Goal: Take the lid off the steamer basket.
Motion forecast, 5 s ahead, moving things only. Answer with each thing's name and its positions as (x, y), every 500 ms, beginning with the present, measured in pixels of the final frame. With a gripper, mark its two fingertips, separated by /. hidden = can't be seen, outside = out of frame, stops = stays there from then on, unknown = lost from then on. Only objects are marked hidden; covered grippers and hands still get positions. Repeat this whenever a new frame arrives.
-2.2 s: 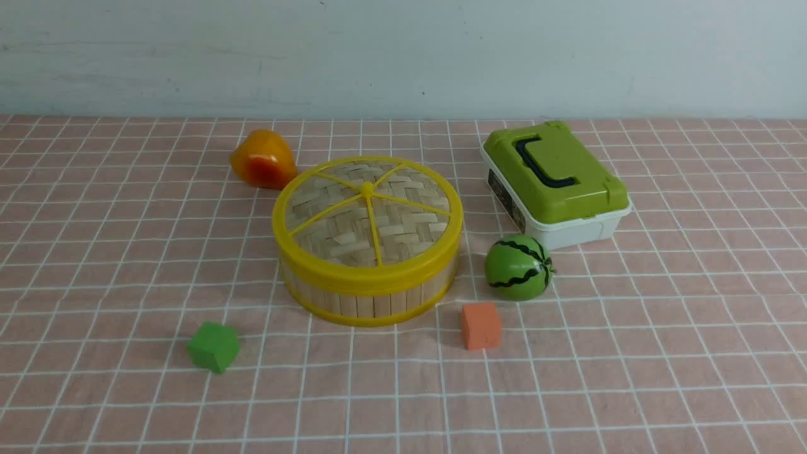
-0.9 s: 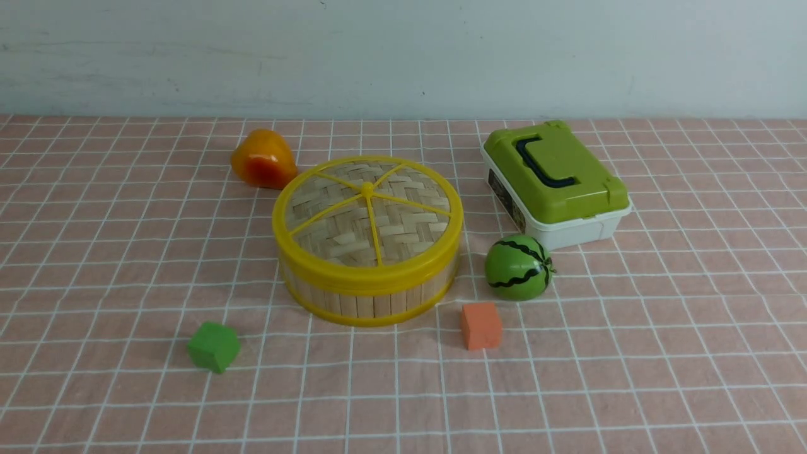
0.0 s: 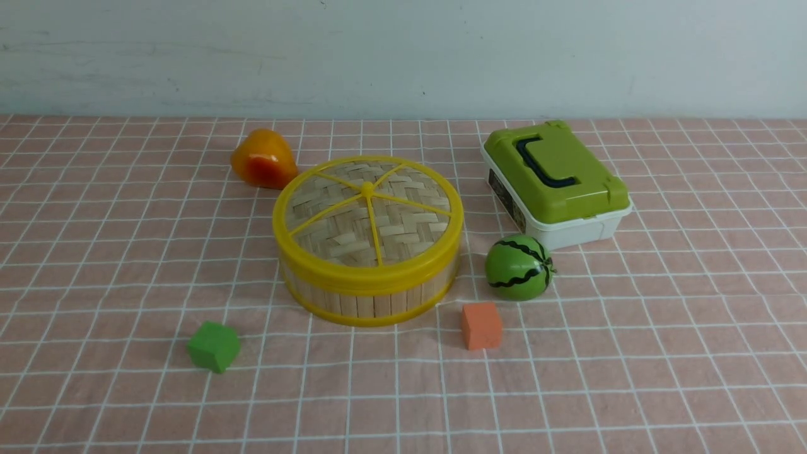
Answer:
yellow-rimmed woven steamer lid: (368, 218) (368, 218) (368, 218) (368, 218) (368, 218) (368, 218) (368, 217) (321, 218) (204, 224) (174, 238) (181, 249)
robot's left gripper: outside outside (91, 157)/(91, 157) (309, 155)/(310, 155) (373, 170)/(411, 177) (367, 174)/(401, 181) (367, 190)/(378, 192) (323, 72)/(335, 74) (109, 142)/(122, 142) (165, 214)/(176, 214) (109, 133)/(139, 133)

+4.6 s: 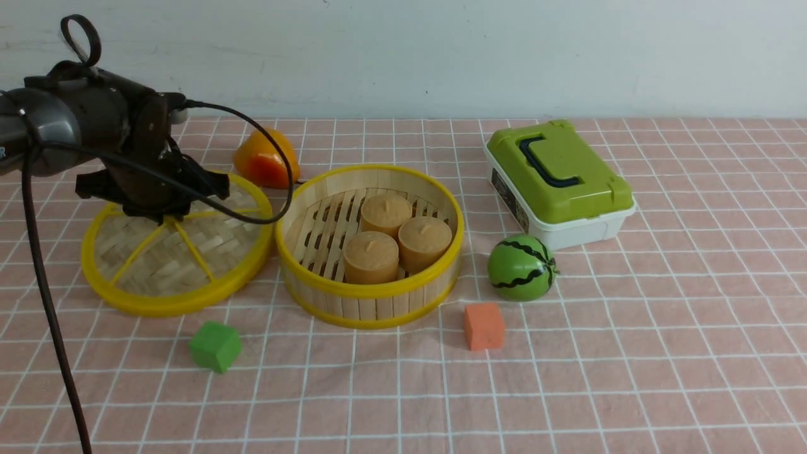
robot's left gripper: (165, 213)/(180, 213) (62, 38)/(77, 37) outside outside outside outside outside stops

